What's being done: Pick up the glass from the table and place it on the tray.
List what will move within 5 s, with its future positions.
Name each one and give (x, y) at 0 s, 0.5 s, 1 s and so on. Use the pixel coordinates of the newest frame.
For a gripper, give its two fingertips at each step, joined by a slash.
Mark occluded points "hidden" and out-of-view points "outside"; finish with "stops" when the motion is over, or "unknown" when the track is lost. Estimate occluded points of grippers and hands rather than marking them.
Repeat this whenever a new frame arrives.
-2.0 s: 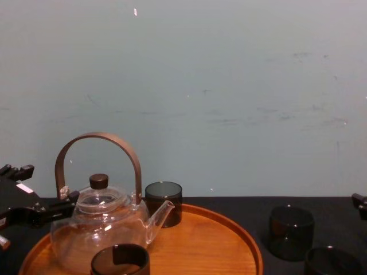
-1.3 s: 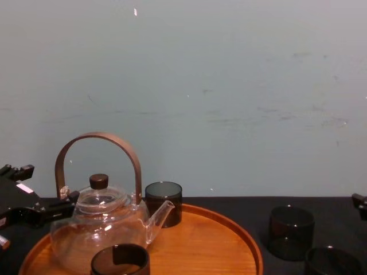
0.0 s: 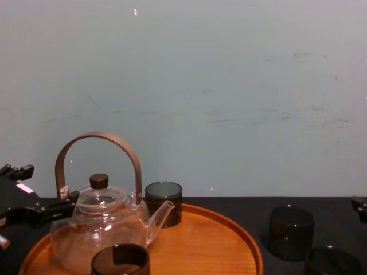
smoky glass cup: (333, 270) (333, 270) (333, 270) (333, 270) (331, 271) (329, 271) (328, 271) (326, 270) (322, 269) (319, 268) (316, 266)
right gripper: (353, 202)/(366, 188) (348, 224)/(366, 206) (340, 240)/(366, 221) (331, 255)/(364, 234) (322, 269)/(357, 250) (314, 274)/(348, 265) (310, 274)/(345, 269) (307, 274)/(340, 268) (298, 274)/(329, 265) (296, 274)/(326, 265) (293, 274)/(323, 263)

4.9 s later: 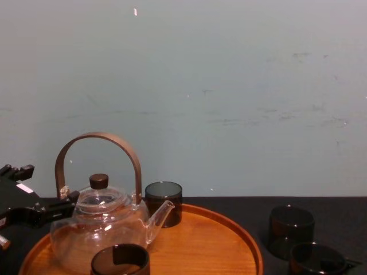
smoky glass cup: (317, 267) (315, 262) (291, 254) (240, 254) (216, 253) (208, 251) (206, 255) (205, 260) (204, 263) stops
right gripper: (294, 274)/(323, 264) (290, 274)/(321, 259) (262, 274)/(295, 249) (214, 274)/(247, 249) (191, 274)/(224, 247) (183, 272)/(215, 245) (181, 273)/(213, 249) (180, 274)/(211, 255) (178, 274)/(213, 254) (185, 271)/(220, 242) (205, 259)/(239, 228)

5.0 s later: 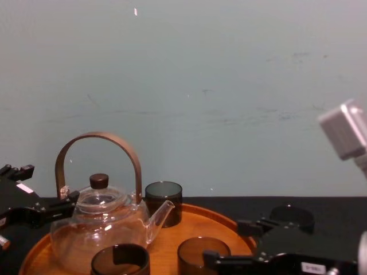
right gripper: (205, 259)/(239, 228) (244, 248)/(279, 223) (284, 237)/(318, 219) (305, 231)/(340, 217) (295, 232)/(331, 219) (283, 230)/(318, 217) (278, 226)/(305, 214) (276, 225)/(299, 213) stops

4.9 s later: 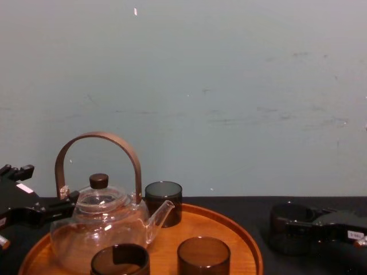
smoky glass cup: (292, 229) (292, 229) (292, 229) (292, 229) (292, 229) (292, 229) (292, 229) (292, 229) (287, 223) (278, 214) (258, 210)
right gripper: (277, 225)/(298, 213) (277, 225)/(298, 213) (277, 225)/(298, 213) (277, 225)/(298, 213) (277, 225)/(298, 213) (277, 225)/(298, 213) (277, 225)/(298, 213) (277, 225)/(298, 213) (273, 220)/(296, 208) (265, 212)/(293, 199) (246, 209)/(274, 194)

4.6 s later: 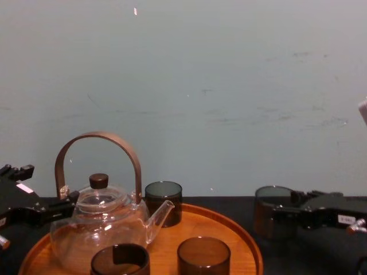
smoky glass cup: (276, 213) (254, 209) (232, 206) (214, 205) (205, 208) (203, 216) (203, 219) (203, 222) stops
right gripper: (264, 211)/(292, 197) (242, 209)/(269, 193) (220, 206)/(246, 188) (202, 205)/(228, 186) (193, 209)/(219, 190) (193, 213)/(219, 195) (199, 201)/(225, 183) (205, 188)/(232, 171) (217, 178)/(244, 162) (253, 177)/(283, 164) (289, 177)/(321, 165)

